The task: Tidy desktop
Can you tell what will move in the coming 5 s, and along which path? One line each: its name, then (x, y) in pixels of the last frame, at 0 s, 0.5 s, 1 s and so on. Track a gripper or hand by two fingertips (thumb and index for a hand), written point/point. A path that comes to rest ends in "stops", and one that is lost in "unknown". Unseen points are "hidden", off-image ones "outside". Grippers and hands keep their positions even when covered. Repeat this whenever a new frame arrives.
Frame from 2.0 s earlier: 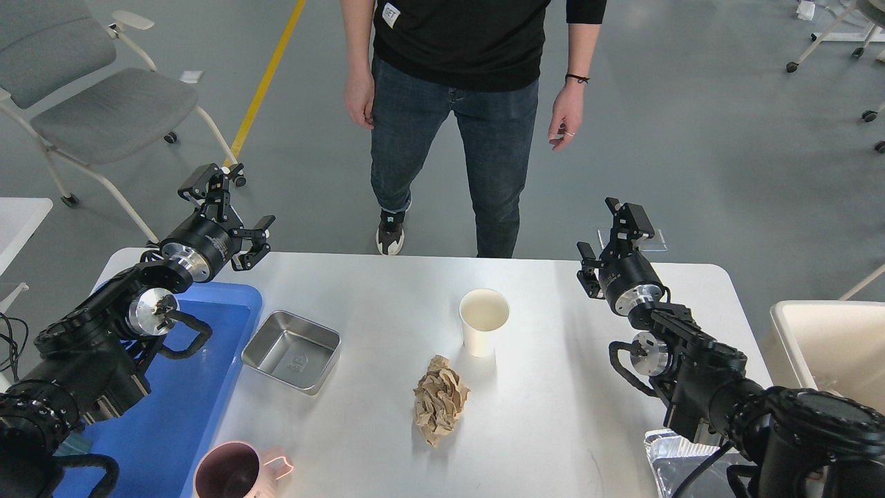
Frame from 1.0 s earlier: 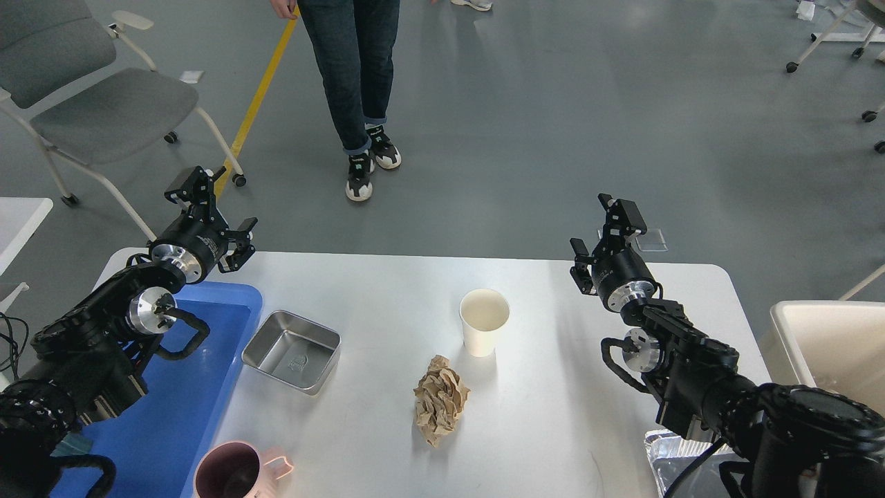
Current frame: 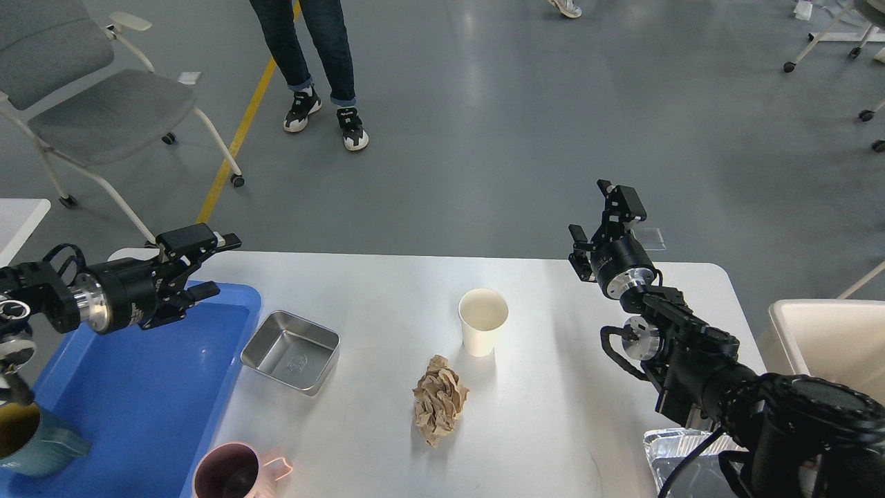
white paper cup: (483, 321) (483, 321) (483, 321) (483, 321) (483, 321) (483, 321) (483, 321) (477, 321) (461, 320) (445, 320) (425, 320)
hand on the left: outside outside outside outside outside (275, 25)/(270, 32) (273, 38)/(268, 46) (286, 43)/(282, 52) (308, 30)/(304, 38) (330, 17)/(327, 24) (333, 18)/(329, 25)
hand on the right: outside outside outside outside outside (390, 14)/(396, 25) (411, 55)/(418, 66) (449, 153)/(460, 176) (451, 214)/(459, 244) (453, 275)/(458, 312) (446, 283)/(452, 308)
robot's left gripper: (239, 240)/(220, 283) (90, 304)/(48, 347) outside (47, 367)/outside (177, 429)/(121, 436) (175, 446)/(117, 449) (213, 448)/(158, 443) (231, 450)/(178, 444) (244, 455)/(202, 448) (219, 463)/(201, 459) (203, 450)/(203, 450)
robot's right gripper: (599, 180)/(573, 221) (592, 166)/(569, 209) (592, 159)/(569, 202) (591, 162)/(568, 205) (597, 159)/(574, 202) (601, 157)/(577, 200) (612, 159)/(589, 202) (616, 158)/(592, 201) (631, 155)/(606, 197) stops

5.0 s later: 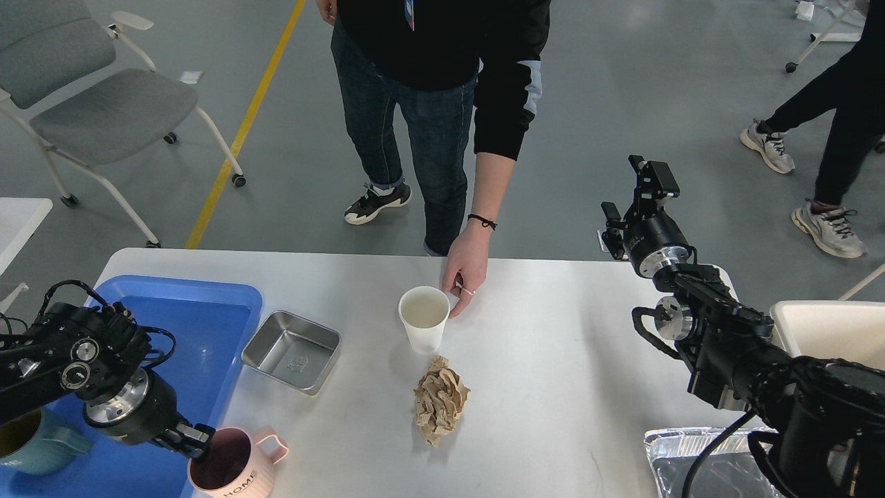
pink mug: (235, 463) (232, 440) (259, 388) (279, 256) (157, 80) (74, 250) (120, 390) (153, 440) stops
grey office chair: (97, 104) (97, 104) (97, 104) (97, 104) (97, 104) (97, 104) (97, 104) (97, 104) (94, 104) (81, 104) (64, 100)
hand on the left: (335, 17)/(330, 24) (303, 59)/(299, 68) (270, 50)/(267, 59) outside outside outside outside outside outside outside outside
hand on the right: (445, 290)/(451, 315) (478, 92)/(485, 101) (406, 41)/(411, 53) (371, 10)/(375, 21) outside outside outside outside outside outside outside
robot's left gripper: (203, 450)/(203, 450) (201, 427)/(201, 427) (227, 375)/(227, 375) (243, 241)/(243, 241) (79, 47)/(79, 47) (26, 253)/(26, 253) (79, 383)/(79, 383) (114, 432)/(114, 432) (146, 423)/(90, 422) (158, 335)/(97, 339) (270, 205)/(234, 229)
robot's right gripper: (631, 155)/(606, 198) (630, 156)/(606, 199) (639, 152)/(614, 195) (641, 149)/(616, 192) (642, 130)/(616, 174) (649, 119)/(623, 164) (651, 105)/(624, 150) (650, 103)/(623, 149) (650, 96)/(623, 143) (650, 93)/(623, 139) (642, 88)/(618, 136)

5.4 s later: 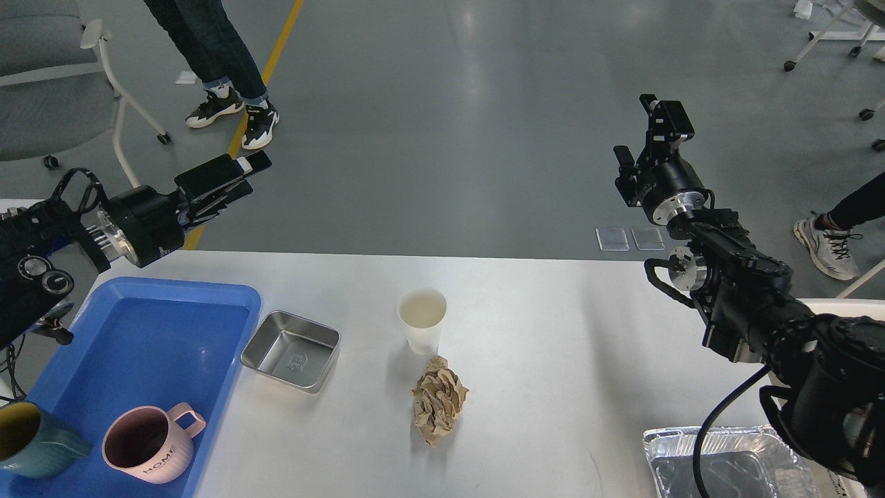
small steel tray: (292, 350) (292, 350) (292, 350) (292, 350) (292, 350) (292, 350) (292, 350) (292, 350) (293, 350) (302, 350) (310, 352)
robot's left gripper: (264, 155)/(246, 181) (235, 223)/(214, 256) (44, 283)/outside outside (113, 265)/(61, 270) (247, 322)/(201, 319) (282, 332)/(238, 330) (286, 339)/(242, 338) (291, 338)/(246, 338) (295, 346)/(265, 343) (289, 347)/(274, 344)
robot's right gripper: (642, 94)/(618, 141) (638, 94)/(615, 141) (639, 94)/(616, 141) (640, 90)/(617, 138) (633, 97)/(610, 144) (636, 111)/(614, 157) (634, 116)/(612, 161) (635, 122)/(613, 167) stops

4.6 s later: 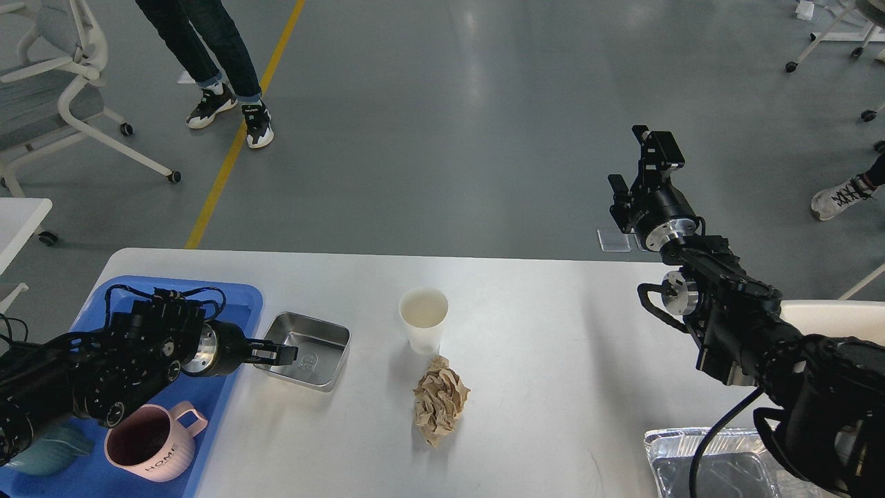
small steel tray: (304, 350) (312, 353) (317, 354) (319, 353) (289, 285) (275, 160) (199, 145) (87, 196) (131, 279) (154, 315) (163, 325)
robot's left gripper: (294, 349)/(269, 345) (287, 348)/(276, 346) (279, 351)/(279, 351) (284, 347)/(284, 347) (253, 284)/(253, 284) (230, 156)/(230, 156) (140, 103)/(140, 103) (39, 205)/(39, 205) (86, 291)/(86, 291) (114, 327)/(114, 327) (134, 345)/(134, 345)

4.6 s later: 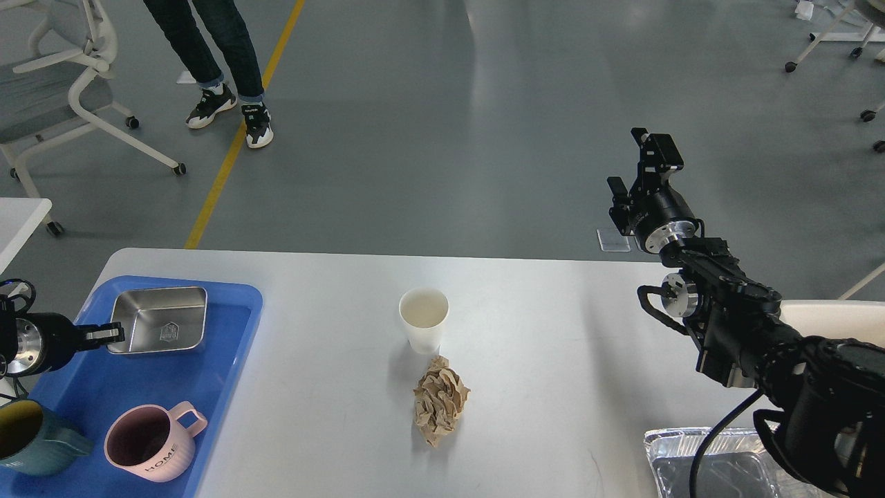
small steel tray: (159, 320) (165, 327) (170, 334) stops
robot's left gripper: (117, 331)/(117, 331) (135, 347)/(135, 347) (146, 342)/(110, 350) (159, 292)/(114, 314) outside/(111, 29) (208, 85)/(257, 130) (194, 164)/(252, 190) (205, 180)/(262, 204) (242, 188)/(290, 220) (262, 201)/(305, 238) (267, 208)/(309, 245)
robot's right gripper: (634, 127)/(612, 172) (633, 127)/(612, 172) (628, 128)/(607, 173) (621, 129)/(600, 174) (619, 125)/(599, 170) (609, 129)/(590, 174) (571, 134)/(552, 179) (533, 168)/(545, 206) (665, 180)/(681, 216) (864, 174)/outside (884, 230)/outside

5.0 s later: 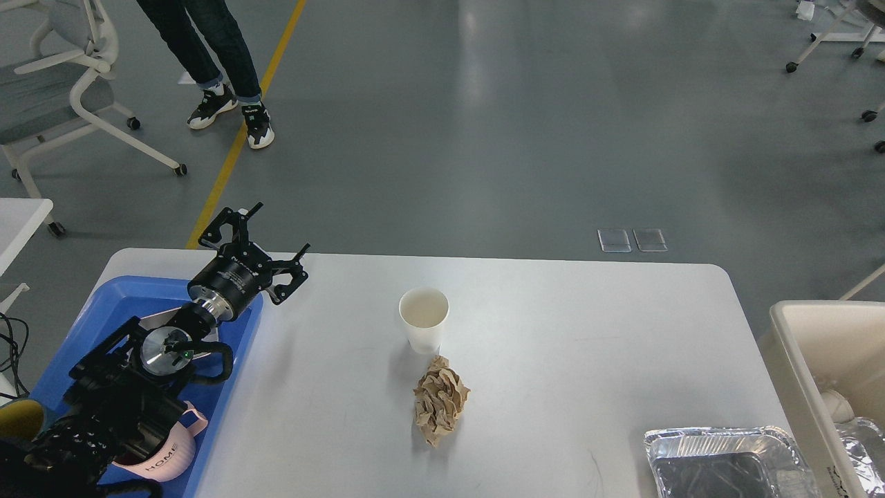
aluminium foil tray: (730, 476) (730, 476) (730, 476) (730, 476) (730, 476) (730, 476) (730, 476) (728, 476) (720, 469) (721, 439) (693, 362)
grey office chair: (58, 89) (58, 89) (58, 89) (58, 89) (58, 89) (62, 86) (83, 75) (110, 58) (105, 60) (71, 78) (28, 90)
robot's left gripper: (267, 208)/(308, 245) (268, 209)/(309, 246) (276, 214)/(316, 251) (277, 217)/(317, 255) (278, 221)/(317, 258) (277, 227)/(316, 265) stops
robot's right gripper: outside (823, 354)/(875, 355) (803, 421)/(854, 419) (798, 457)/(852, 455) (789, 479)/(843, 481) (774, 479)/(828, 485) (756, 478)/(802, 483) (772, 488)/(772, 488) outside (767, 462)/(767, 462) (736, 365)/(736, 365)

